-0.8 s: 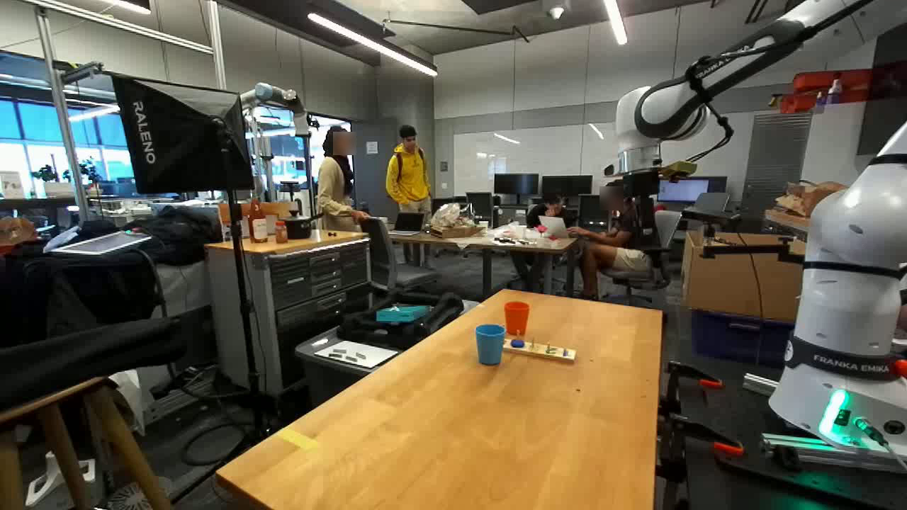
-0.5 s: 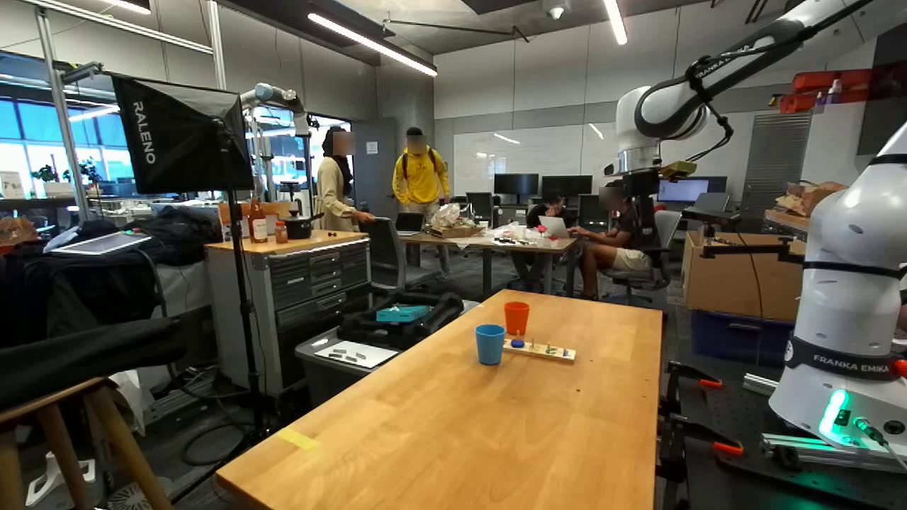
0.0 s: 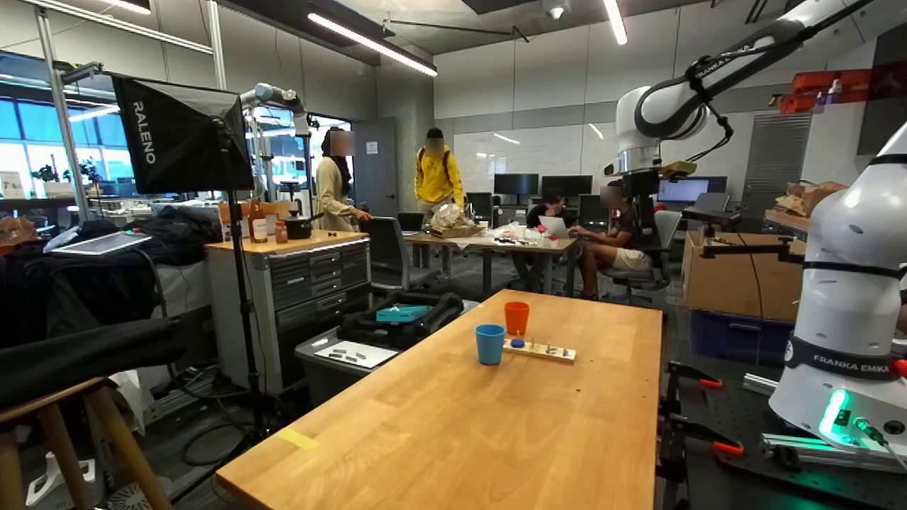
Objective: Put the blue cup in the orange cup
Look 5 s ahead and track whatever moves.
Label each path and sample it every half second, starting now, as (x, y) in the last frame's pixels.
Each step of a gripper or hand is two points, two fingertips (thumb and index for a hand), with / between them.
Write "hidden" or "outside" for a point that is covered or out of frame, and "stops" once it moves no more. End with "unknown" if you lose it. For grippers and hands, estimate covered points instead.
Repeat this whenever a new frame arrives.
blue cup: (490, 344) (490, 344) (490, 344) (490, 344) (490, 344) (490, 344) (490, 344) (490, 344) (492, 344) (491, 335) (494, 304)
human hand: outside outside outside outside (710, 251)/(703, 256) (685, 247)/(678, 253) (677, 250)/(669, 256) (677, 256)/(669, 261) (680, 257)/(672, 263) (693, 250)/(686, 254) (714, 254)/(706, 259)
gripper: (642, 241)/(647, 244) (642, 241)/(647, 244) (642, 241)/(647, 244) (622, 252)/(631, 259) (574, 278)/(583, 292) (528, 299)/(531, 315) (502, 314)/(503, 332) (491, 327)/(491, 345) (497, 346)/(497, 354) (494, 343)/(494, 344) (484, 309)/(484, 310)

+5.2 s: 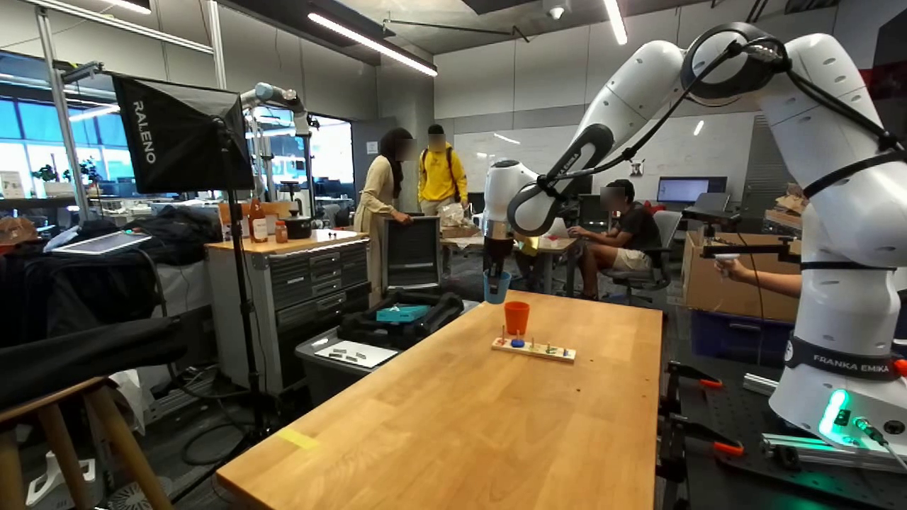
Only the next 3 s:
blue cup: (496, 288) (510, 287) (524, 286) (523, 292) (522, 292) (518, 292) (517, 309)
gripper: (494, 293)/(493, 293) (521, 278)/(521, 279) (522, 290)/(522, 291) (522, 298)/(521, 299) stops

